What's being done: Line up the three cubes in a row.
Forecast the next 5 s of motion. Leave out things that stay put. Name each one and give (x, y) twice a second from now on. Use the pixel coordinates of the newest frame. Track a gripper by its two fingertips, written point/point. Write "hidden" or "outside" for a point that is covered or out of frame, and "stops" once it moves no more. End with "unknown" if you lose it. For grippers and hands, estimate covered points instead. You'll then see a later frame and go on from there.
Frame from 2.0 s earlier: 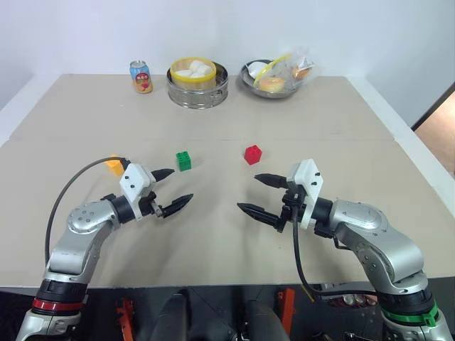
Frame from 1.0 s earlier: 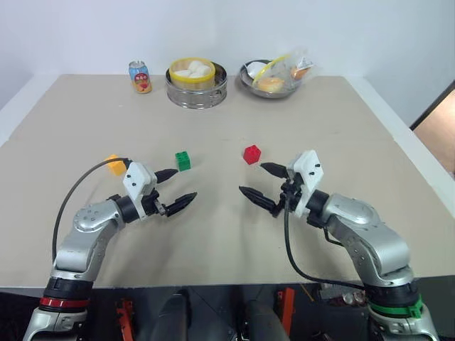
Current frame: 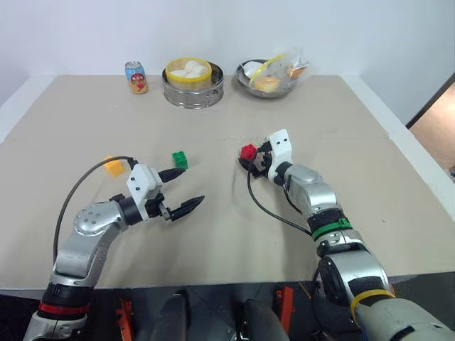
red cube: (249, 153) (249, 151) (242, 155) (237, 194) (235, 203) (236, 210) (238, 211) (238, 211) stops
left gripper: (186, 169)/(205, 196) (186, 169)/(204, 195) (186, 171)/(204, 199) (195, 203)/(202, 238) (196, 200)/(202, 236) (195, 198)/(202, 233) (184, 185)/(198, 213) (156, 153)/(185, 164) (155, 156)/(186, 162) (161, 156)/(193, 160) (163, 158)/(196, 161)
right gripper: (255, 149)/(238, 158) (253, 145)/(240, 152) (244, 145)/(233, 156) (234, 183)/(229, 199) (232, 192)/(227, 209) (232, 198)/(229, 218) (231, 188)/(230, 221) (230, 174)/(225, 207) (230, 169)/(224, 203) (230, 164)/(222, 198) (236, 151)/(223, 179)

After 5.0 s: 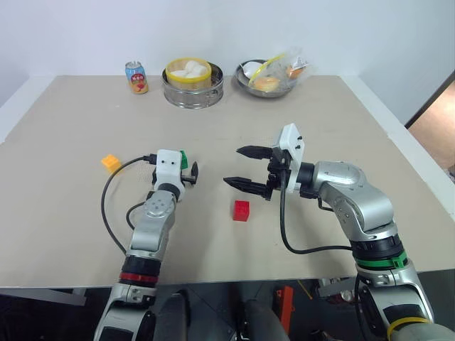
green cube: (181, 161) (181, 161) (181, 160) (177, 158) (190, 175) (199, 207) stops
left gripper: (163, 158)/(196, 161) (166, 155)/(198, 158) (173, 156)/(190, 157) (171, 153)/(188, 156) (191, 167)/(202, 180) (207, 199)/(208, 217) (209, 202)/(207, 221) (208, 201)/(205, 220) (210, 202)/(207, 220) (213, 198)/(208, 224) (203, 183)/(196, 216)
right gripper: (236, 151)/(223, 179) (237, 150)/(225, 179) (239, 150)/(225, 179) (238, 151)/(226, 180) (235, 158)/(225, 189) (233, 158)/(224, 190) (233, 180)/(230, 215) stops

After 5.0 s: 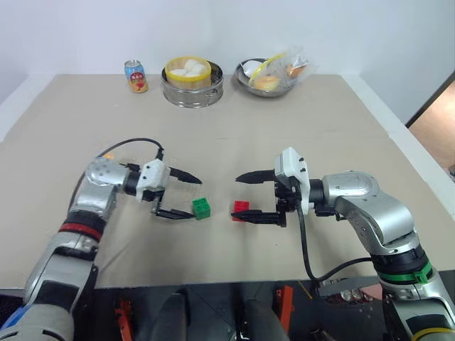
yellow cube: (111, 164) (112, 164) (113, 163) (113, 163) (112, 163) (112, 163) (113, 163) (121, 166) (141, 178) (161, 198) (164, 208)
left gripper: (203, 183)/(196, 216) (131, 166)/(152, 180) (73, 148)/(114, 146) (87, 148)/(126, 152) (91, 146)/(128, 156) (105, 149)/(132, 164) (113, 153)/(126, 160) (124, 157)/(136, 166) (149, 171)/(156, 182) (173, 191)/(176, 205) (176, 200)/(178, 215)
right gripper: (235, 180)/(231, 215) (231, 174)/(227, 209) (228, 170)/(223, 203) (228, 168)/(223, 202) (232, 169)/(226, 202) (233, 169)/(227, 203) (234, 170)/(228, 203) (235, 170)/(230, 204) (234, 172)/(229, 206) (233, 174)/(229, 209) (234, 175)/(230, 210)

